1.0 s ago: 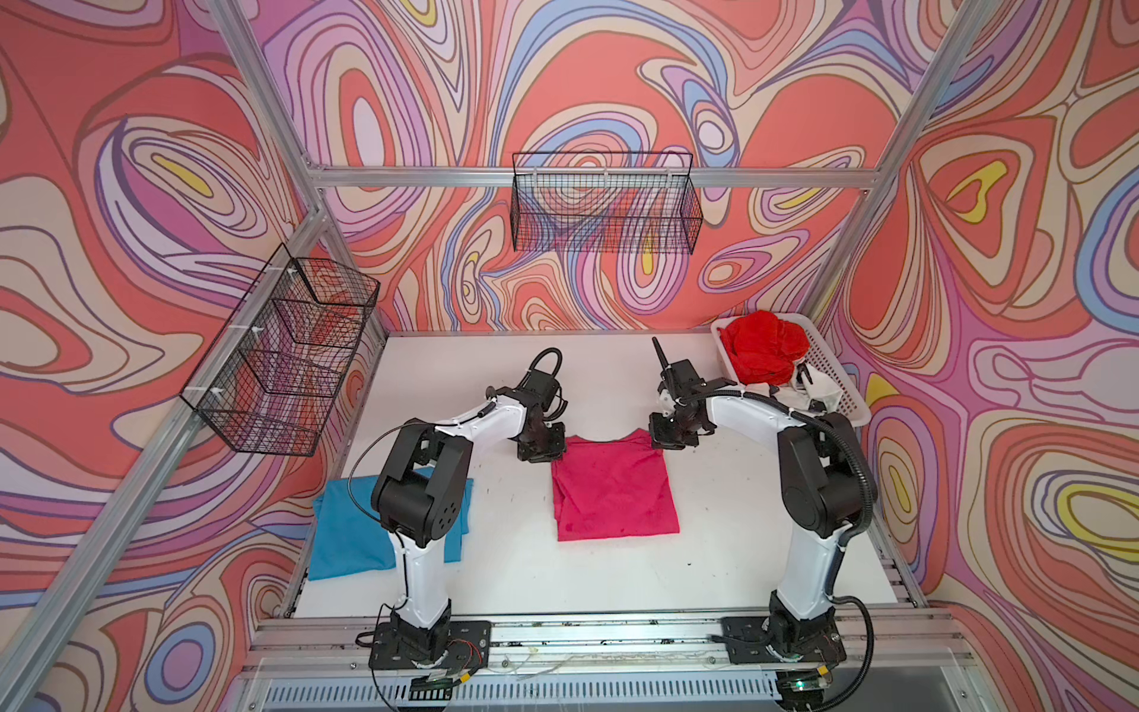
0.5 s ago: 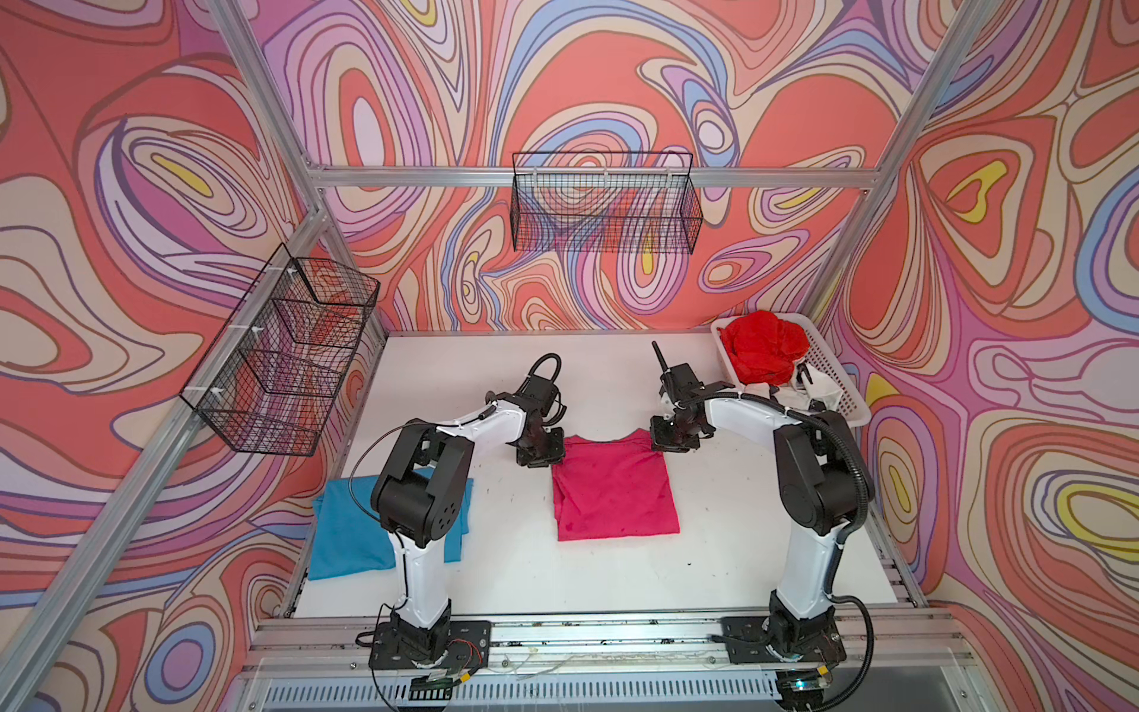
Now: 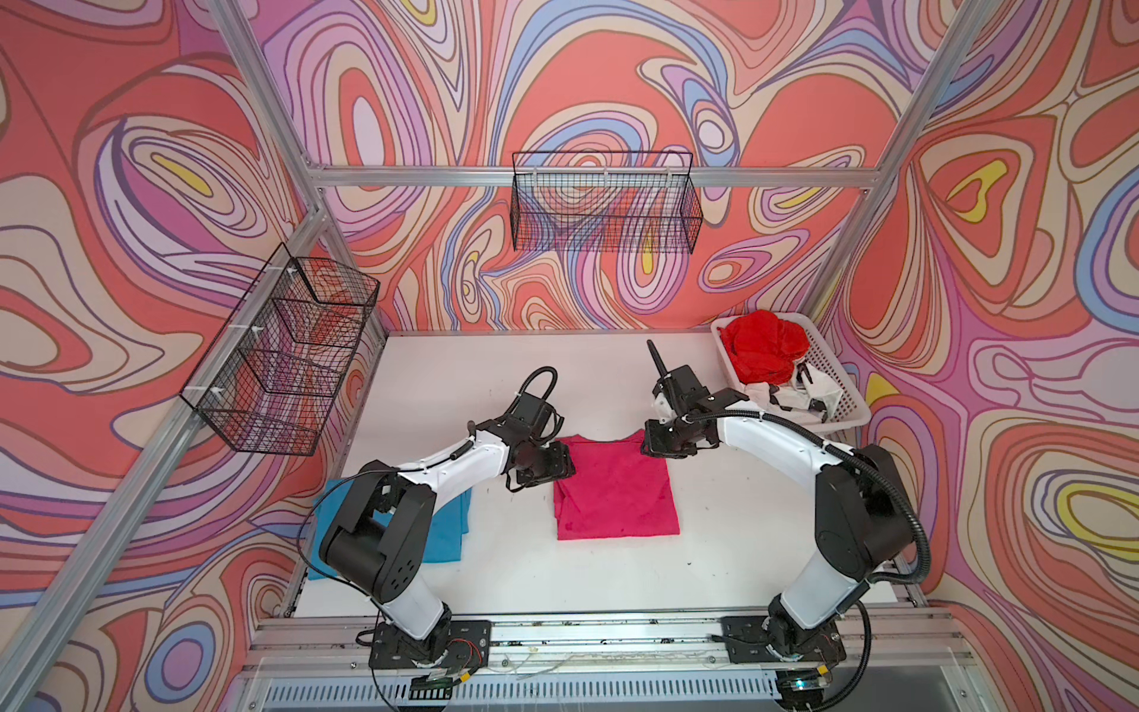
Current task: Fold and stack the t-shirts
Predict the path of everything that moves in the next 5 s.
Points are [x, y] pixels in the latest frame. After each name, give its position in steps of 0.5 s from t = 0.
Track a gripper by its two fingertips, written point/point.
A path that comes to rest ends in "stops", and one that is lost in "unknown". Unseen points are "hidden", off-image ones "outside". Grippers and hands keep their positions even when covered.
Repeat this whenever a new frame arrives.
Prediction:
magenta folded t-shirt: [614, 486] [614, 486] [614, 486] [614, 488] [534, 498] [474, 497] [440, 504] [421, 513] [417, 517] [408, 520] [408, 520]
robot's left gripper: [552, 478]/[574, 472] [554, 494]/[575, 487] [567, 489]/[575, 486] [569, 491]/[570, 490] [498, 481]/[499, 480] [446, 466]/[448, 465] [402, 471]/[404, 471] [371, 493]/[374, 492] [340, 489]/[383, 478] [394, 475]/[443, 461] [418, 453]/[462, 446]
robot's right gripper: [642, 451]/[655, 452] [638, 484]/[650, 485] [638, 484]/[650, 485] [630, 475]/[652, 477] [620, 443]/[644, 446] [615, 440]/[638, 442] [619, 432]/[641, 435] [619, 431]/[642, 434] [622, 441]/[645, 445] [661, 424]/[696, 425] [702, 420]/[743, 420]

